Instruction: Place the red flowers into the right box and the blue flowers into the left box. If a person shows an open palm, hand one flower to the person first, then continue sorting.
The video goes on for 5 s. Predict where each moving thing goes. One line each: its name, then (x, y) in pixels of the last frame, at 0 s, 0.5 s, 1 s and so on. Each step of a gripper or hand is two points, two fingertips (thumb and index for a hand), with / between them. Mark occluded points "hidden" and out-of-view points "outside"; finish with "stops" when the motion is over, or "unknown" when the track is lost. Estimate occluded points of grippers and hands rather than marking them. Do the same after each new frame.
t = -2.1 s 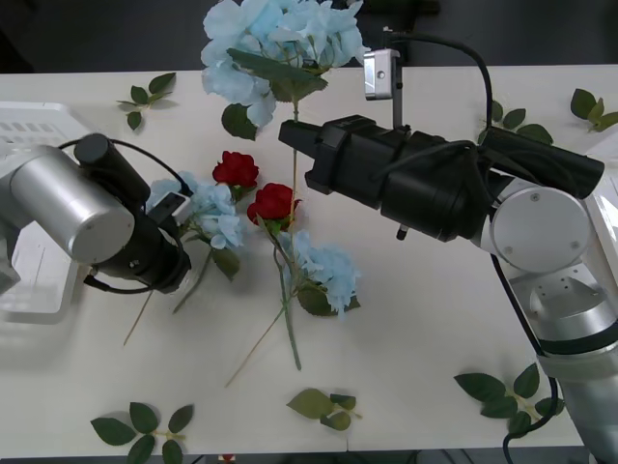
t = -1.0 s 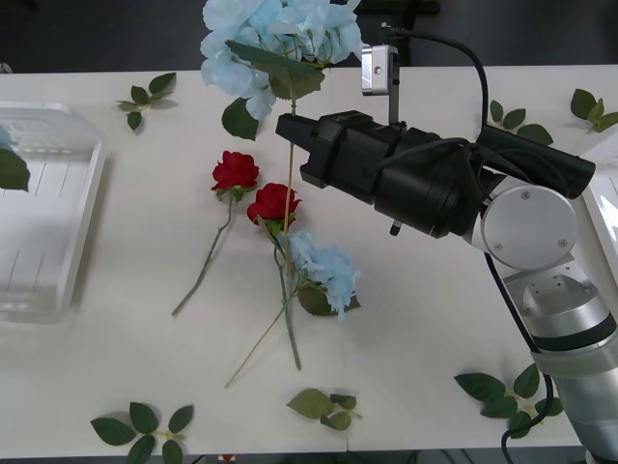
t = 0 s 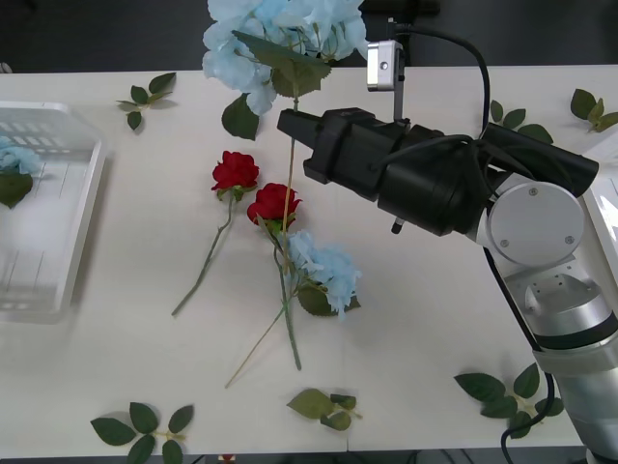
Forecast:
blue hydrangea flower: (287, 87) (320, 70) (327, 46) (313, 45) (308, 43) (309, 43) (309, 43) (309, 43) (311, 43) (307, 43) (295, 43)
robot's left gripper: outside (4, 184)/outside (132, 170)/(105, 169) (238, 163)/(232, 151) (284, 140)/(286, 141) (267, 159)/(275, 157) (284, 156)/(293, 152) (326, 173)/(327, 170) (329, 169)/(329, 169) (329, 167)/(329, 167) (285, 154)/(285, 154)
robot's right gripper: (281, 113)/(281, 113) (311, 92)/(311, 92) (315, 61)/(315, 61) (296, 58)/(296, 58) (290, 55)/(290, 56) (291, 55)/(291, 55) (291, 55)/(291, 55) (291, 54)/(291, 55) (292, 53)/(293, 54) (284, 37)/(302, 56) (411, 89)/(416, 100)

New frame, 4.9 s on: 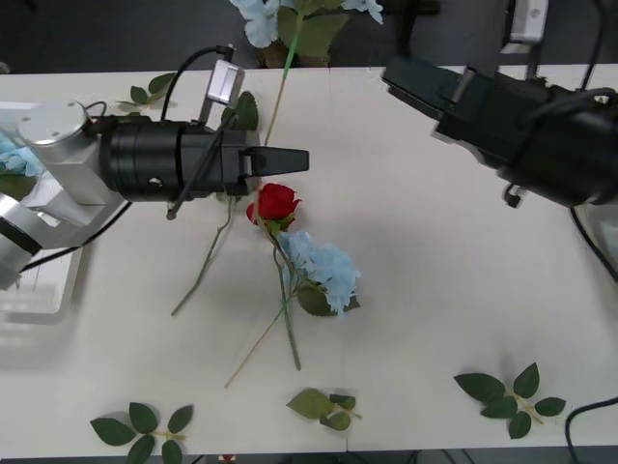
blue hydrangea flower: (295, 43) hidden hidden hidden (14, 176) stops
robot's left gripper: (311, 160)/(311, 160) (112, 140)/(112, 140) outside outside outside outside (29, 242)/outside (145, 222)/(100, 228) (209, 219)/(159, 223) (232, 237)/(181, 237) (240, 246)/(191, 242)
robot's right gripper: (380, 57)/(385, 73) (450, 212)/(471, 210) (429, 238)/(458, 230) (386, 207)/(412, 196) (416, 168)/(434, 146) (418, 172)/(435, 144) (411, 172)/(427, 144) (406, 171)/(422, 143) stops

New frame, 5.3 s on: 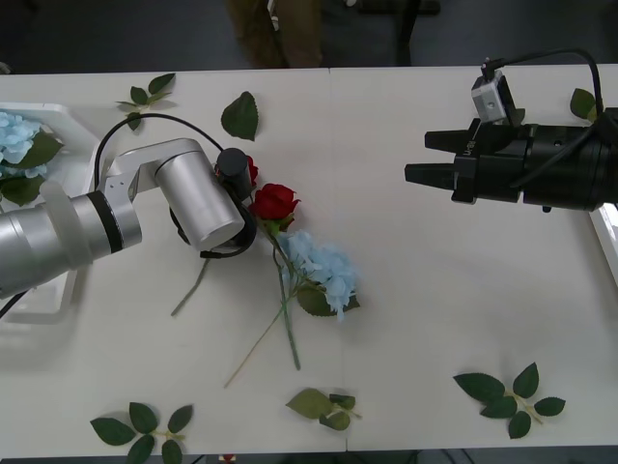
red rose: (223, 217) (218, 217) (217, 185) (269, 98) (313, 69) (331, 70) (336, 74) (337, 73) (368, 63) (417, 37) (375, 13)
human hand: outside outside (410, 19)/(398, 48) (398, 98)/(362, 138) (396, 105)/(359, 144) (397, 108)/(359, 146) (396, 112)/(358, 149) (395, 113)/(358, 150) (397, 109)/(361, 149) (401, 101)/(366, 144) (405, 99)/(371, 134)
robot's left gripper: (239, 237)/(213, 235) (227, 235)/(227, 235) (206, 206)/(206, 206) (272, 120)/(272, 120) (325, 84)/(325, 83) (357, 90)/(357, 90) (357, 90)/(356, 90) (356, 88)/(356, 88) (360, 96)/(347, 89) (366, 97)/(341, 86) (365, 97)/(341, 86)
robot's right gripper: (406, 168)/(423, 140) (407, 169)/(424, 141) (407, 168)/(424, 140) (407, 169)/(425, 141) (398, 166)/(415, 141) (379, 174)/(390, 151) (328, 172)/(345, 157) (314, 137)/(315, 136) (331, 127)/(332, 126) (393, 81)/(394, 81) outside

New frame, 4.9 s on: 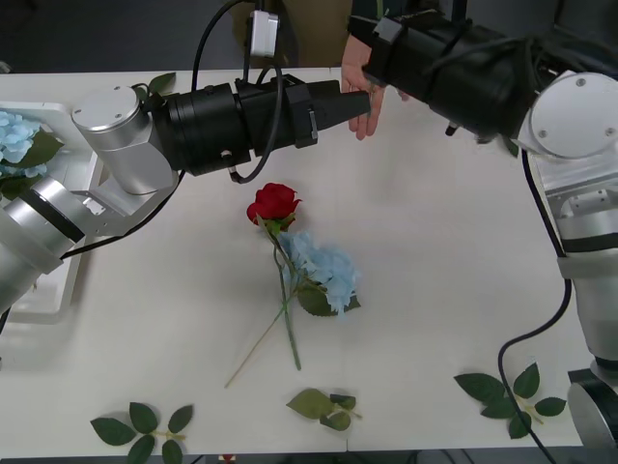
red rose: (379, 12) (359, 19) (364, 17) (370, 16) (372, 12) (372, 8) hidden hidden hidden hidden hidden
robot's left gripper: (366, 97)/(341, 86) (365, 97)/(341, 86) (365, 97)/(341, 86) (365, 97)/(341, 86) (365, 97)/(341, 86) (365, 97)/(340, 86) (365, 97)/(340, 86) (326, 142)/(303, 125) (221, 218)/(197, 214) (184, 233)/(139, 251) (217, 244)/(160, 267)
robot's right gripper: (352, 17)/(353, 17) outside outside outside outside outside (447, 133)/(471, 109) (420, 162)/(444, 132) stops

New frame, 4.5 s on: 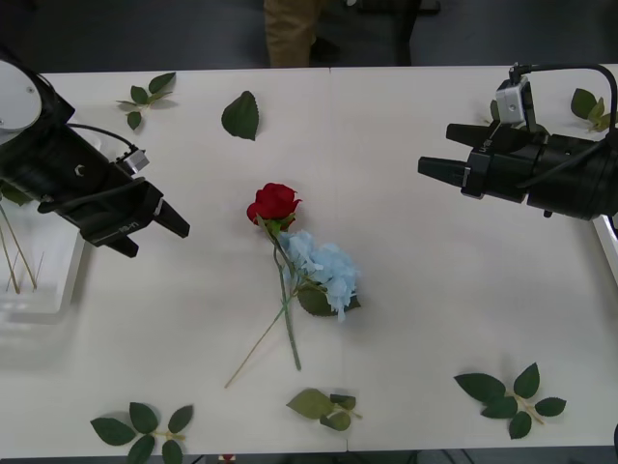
blue hydrangea flower: (304, 290) (304, 290) (304, 290) (304, 290) (304, 290) (305, 292) (304, 293) (305, 290) (286, 252) (213, 161) (267, 103)
human hand: outside outside outside outside (299, 32)/(334, 54) (299, 91)/(334, 118) (294, 135)/(326, 160) (300, 143)/(331, 167) (301, 147)/(331, 172) stops
robot's left gripper: (184, 233)/(139, 251) (217, 244)/(160, 267) (283, 282)/(224, 294) (275, 308)/(217, 304) (309, 320)/(262, 295) (307, 349)/(263, 320) (292, 334)/(274, 324) (285, 328)/(285, 328) (284, 282)/(284, 282) (212, 201)/(212, 200) (268, 161)/(268, 161)

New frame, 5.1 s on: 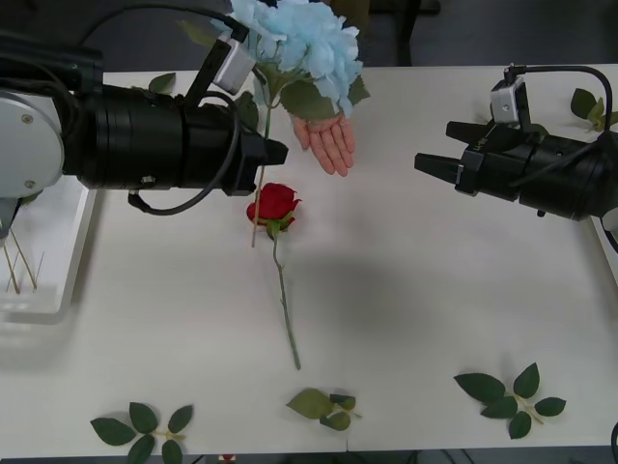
blue hydrangea flower: (284, 93) (299, 34) (324, 39) (323, 40) (323, 40) (323, 40) (321, 39) (317, 38) hidden hidden hidden
human hand: (305, 149)/(331, 174) (305, 148)/(330, 173) (307, 148)/(333, 172) (306, 147)/(332, 172) (309, 104)/(326, 116) (318, 133)/(333, 153) (324, 142)/(338, 166) (330, 136)/(346, 161) outside outside outside
robot's left gripper: (284, 150)/(284, 150) (316, 88)/(316, 88) (344, 91)/(343, 91) (342, 92)/(341, 92) (342, 92)/(342, 92) (343, 92)/(342, 92) (344, 93)/(342, 92) (368, 107)/(327, 79) (371, 109)/(325, 78) (365, 117)/(322, 88) (260, 217)/(222, 197)

